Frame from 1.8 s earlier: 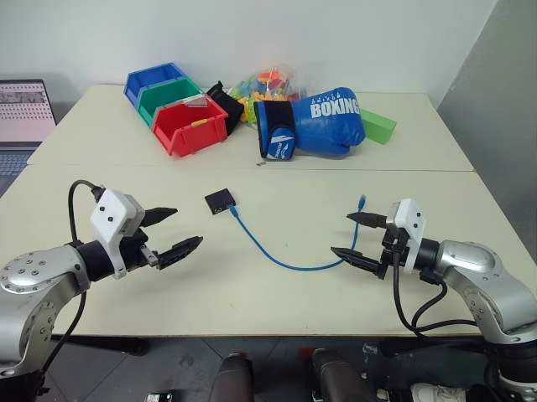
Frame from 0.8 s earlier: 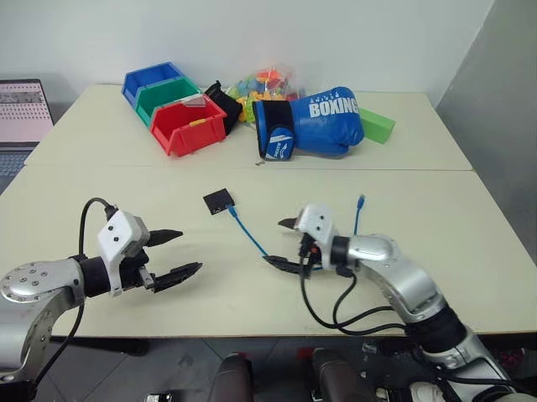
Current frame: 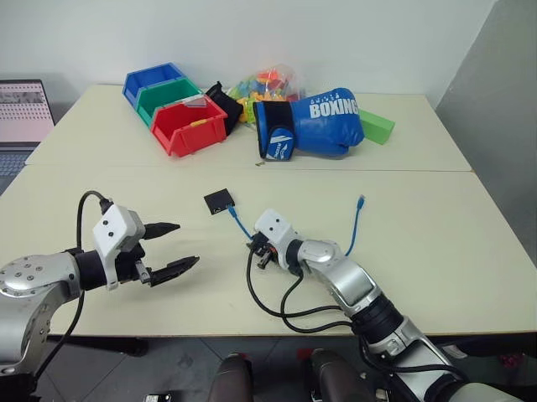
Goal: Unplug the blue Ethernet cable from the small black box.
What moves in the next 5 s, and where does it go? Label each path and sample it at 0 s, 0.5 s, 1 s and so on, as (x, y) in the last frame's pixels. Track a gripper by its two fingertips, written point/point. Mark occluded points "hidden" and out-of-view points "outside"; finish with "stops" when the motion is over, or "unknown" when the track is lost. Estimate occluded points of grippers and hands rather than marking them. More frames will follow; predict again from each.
small black box: (220, 201) (277, 223) (289, 228) (289, 228) (279, 232) (262, 238) (254, 239) (254, 242) (255, 248) stops
blue Ethernet cable: (298, 240) (362, 231) (375, 229) (374, 229) (369, 226) (359, 224) (354, 223) (354, 225) (354, 229) stops
left gripper: (180, 226)/(200, 257) (192, 226)/(209, 258) (209, 240)/(221, 273) (217, 246)/(227, 281) (232, 235)/(240, 261) (249, 227)/(257, 248) (257, 231)/(262, 242) (259, 237)/(260, 243) (260, 244)/(260, 249) stops
right gripper: (251, 240)/(247, 245) (331, 245)/(328, 249) (328, 236)/(320, 248) (310, 230)/(306, 239) (297, 226)/(296, 234) (281, 224)/(282, 233) (273, 222)/(274, 230) (275, 220)/(274, 236) (279, 218)/(274, 248) (278, 225)/(271, 252) (276, 231)/(269, 252)

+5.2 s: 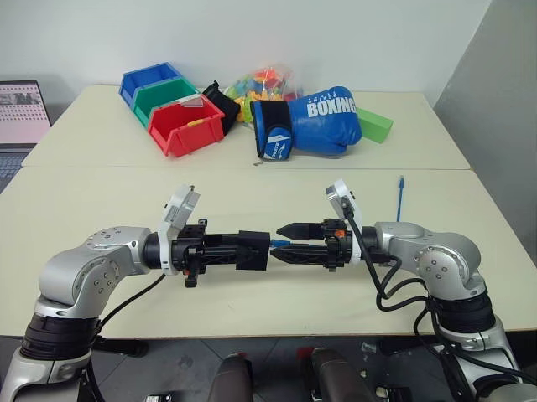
right gripper: (276, 231)/(269, 252) (274, 240)/(271, 250) (273, 244)/(272, 250) (278, 250)/(276, 256) (278, 249)/(276, 257) (271, 245)/(269, 256) (267, 243)/(263, 257) (269, 245)/(266, 257) (268, 248)/(267, 255) stops

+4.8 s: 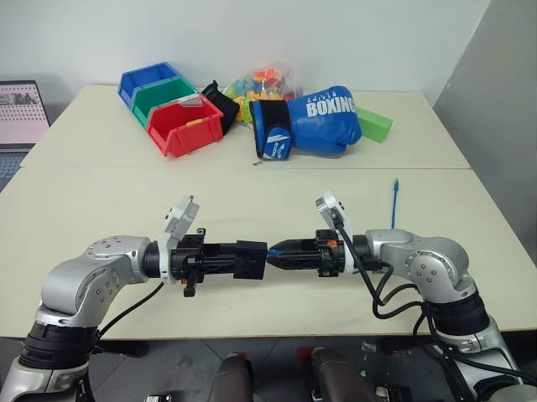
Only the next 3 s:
small black box: (250, 260) (251, 260) (240, 258) (230, 256) (216, 236) (199, 214) (182, 193)
blue Ethernet cable: (347, 239) (347, 239) (358, 235) (368, 230) (376, 224) (381, 222) (386, 220)
left gripper: (255, 256)/(255, 261) (256, 256)/(256, 261) (246, 254)/(246, 260) (236, 252)/(236, 258) (219, 233)/(224, 239) (199, 212)/(209, 218) (179, 191)/(194, 198)
right gripper: (269, 248)/(266, 259) (271, 250)/(268, 258) (288, 237)/(286, 242) (305, 223)/(305, 226) (309, 208)/(303, 218) (302, 204)/(291, 221) (295, 199)/(279, 224)

